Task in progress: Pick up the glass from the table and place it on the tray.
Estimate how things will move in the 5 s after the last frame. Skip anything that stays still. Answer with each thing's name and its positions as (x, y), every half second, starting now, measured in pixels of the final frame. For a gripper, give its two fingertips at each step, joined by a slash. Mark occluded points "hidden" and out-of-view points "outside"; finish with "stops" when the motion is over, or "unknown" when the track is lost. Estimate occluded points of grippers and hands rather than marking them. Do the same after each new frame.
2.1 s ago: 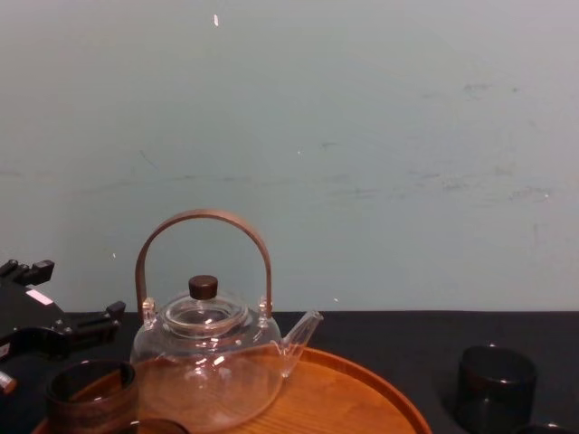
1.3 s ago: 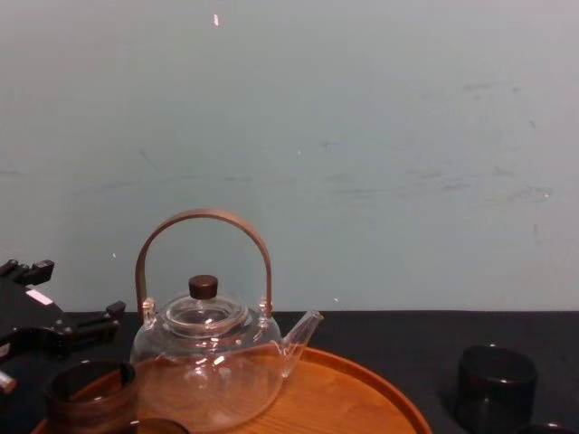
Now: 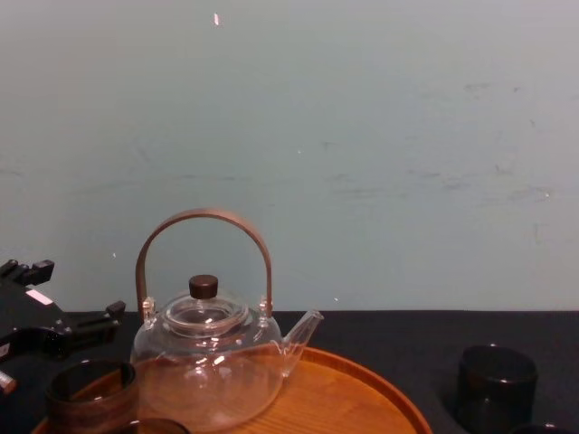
smoky glass cup: (546, 431) (546, 431) (546, 431) (527, 417) (464, 400) (362, 391) (316, 413) (306, 428) (306, 432) stops
right gripper: outside outside outside (507, 427)/(545, 399) (439, 415)/(479, 363) (339, 412)/(376, 352) (289, 429)/(327, 382) (281, 432)/(320, 422) (280, 432)/(321, 432) stops

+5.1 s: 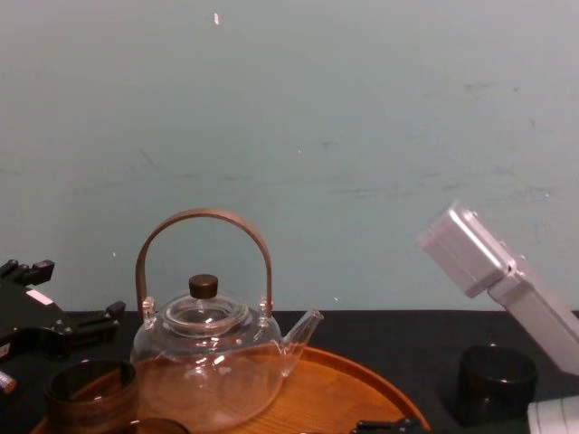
right gripper: (279, 432)/(323, 432) (298, 432)/(338, 432) (356, 432)/(390, 432) (435, 432)/(471, 425) (504, 432)/(546, 405) (535, 424)/(575, 384) (527, 418)/(572, 380) (498, 415)/(551, 384) (473, 408)/(527, 378) (460, 399)/(511, 370) (460, 398)/(509, 370)

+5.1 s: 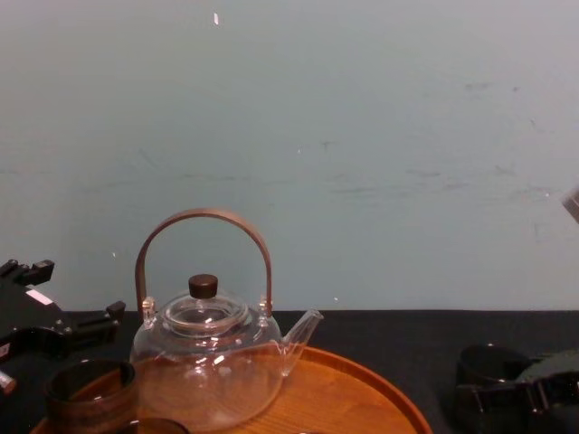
smoky glass cup: (493, 390) (493, 389) (483, 358) (435, 325) (384, 337) (352, 369) (352, 385) (353, 401) (352, 405) stops
right gripper: (460, 398)/(508, 370) (460, 397)/(509, 369) (453, 365)/(497, 336) (407, 331)/(449, 300) (355, 345)/(398, 312) (324, 379)/(365, 344) (323, 396)/(365, 359) (322, 413)/(364, 374) (321, 417)/(365, 375) (320, 417)/(366, 374) (329, 414)/(373, 371)

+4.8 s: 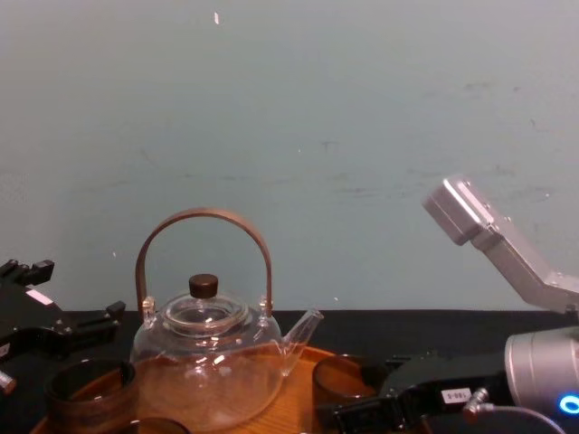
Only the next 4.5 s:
right gripper: (319, 418)/(366, 373) (344, 409)/(383, 366) (413, 365)/(458, 330) (483, 322)/(534, 293) (528, 314)/(577, 289) (532, 351)/(577, 323) (529, 369)/(577, 340) stops

